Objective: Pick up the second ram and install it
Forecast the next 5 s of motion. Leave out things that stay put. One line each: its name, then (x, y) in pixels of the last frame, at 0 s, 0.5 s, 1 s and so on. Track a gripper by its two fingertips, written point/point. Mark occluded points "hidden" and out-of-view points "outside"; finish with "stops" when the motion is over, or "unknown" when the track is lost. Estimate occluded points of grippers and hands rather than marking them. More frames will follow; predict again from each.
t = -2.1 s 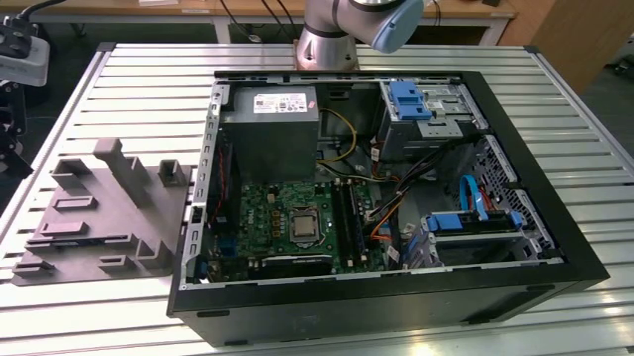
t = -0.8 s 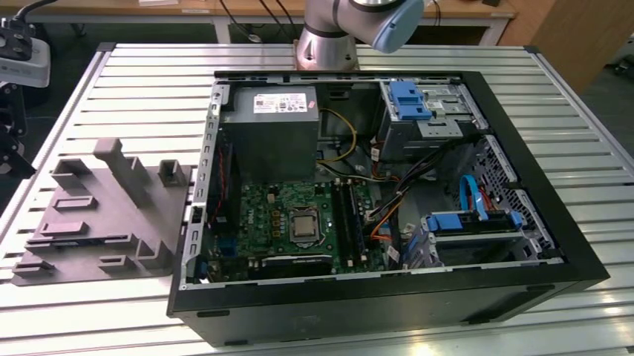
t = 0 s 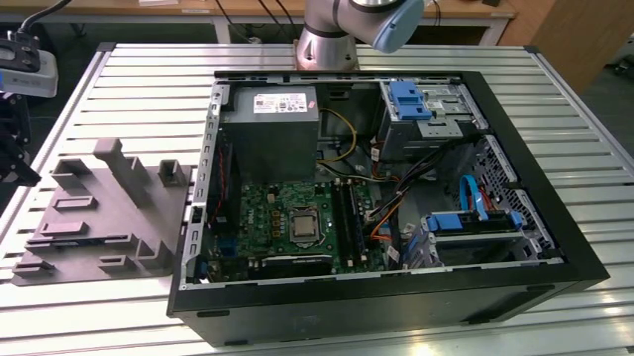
gripper: (38, 193)/(37, 193) (37, 198)/(37, 198) (38, 204)/(38, 204) (42, 209)/(42, 209) (45, 213)/(45, 213) (46, 214)/(46, 214) (49, 217)/(48, 217) (52, 220)/(52, 220) (54, 223)/(54, 223) (58, 226)/(58, 226) (62, 229)/(62, 229)

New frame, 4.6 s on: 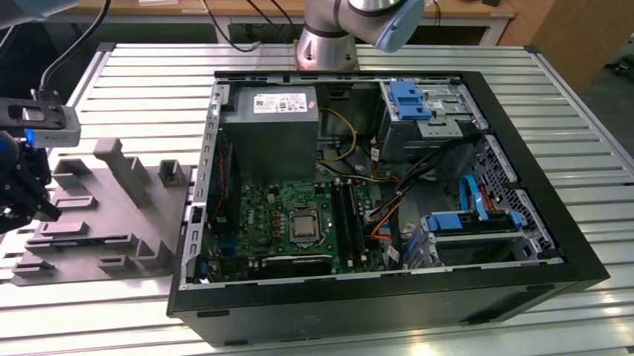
gripper: (59, 227)/(59, 227) (63, 230)/(63, 230) (66, 232)/(66, 232) (66, 233)/(66, 233) (69, 234)/(68, 234) (71, 236)/(71, 236) (72, 237)/(72, 237) (73, 239)/(73, 239) stops

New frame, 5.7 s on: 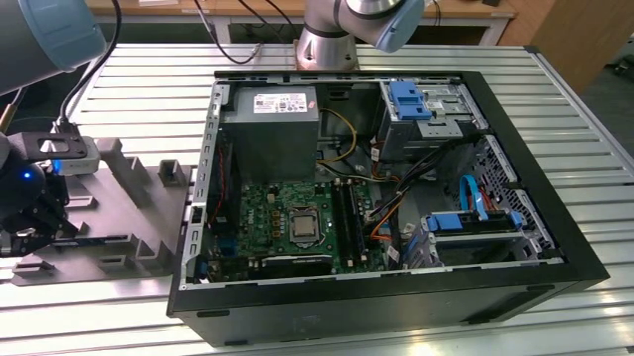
gripper: (76, 242)/(76, 242) (77, 242)/(76, 243) (79, 236)/(74, 249) (79, 234)/(74, 251) (79, 236)/(74, 253) (80, 238)/(75, 255) (82, 240)/(78, 256) (83, 240)/(79, 257) (83, 241)/(79, 257) (82, 247)/(81, 251) (82, 247)/(81, 251)

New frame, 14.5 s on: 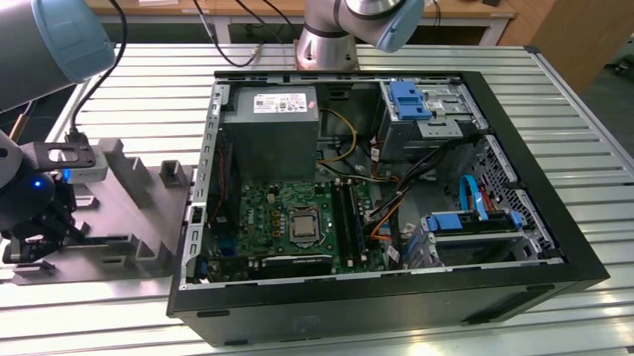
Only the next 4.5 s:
gripper: (83, 248)/(83, 248) (83, 247)/(83, 248) (83, 247)/(82, 248) (83, 247)/(82, 248) (80, 245)/(80, 246) (78, 242)/(77, 243) (74, 239)/(74, 240) stops

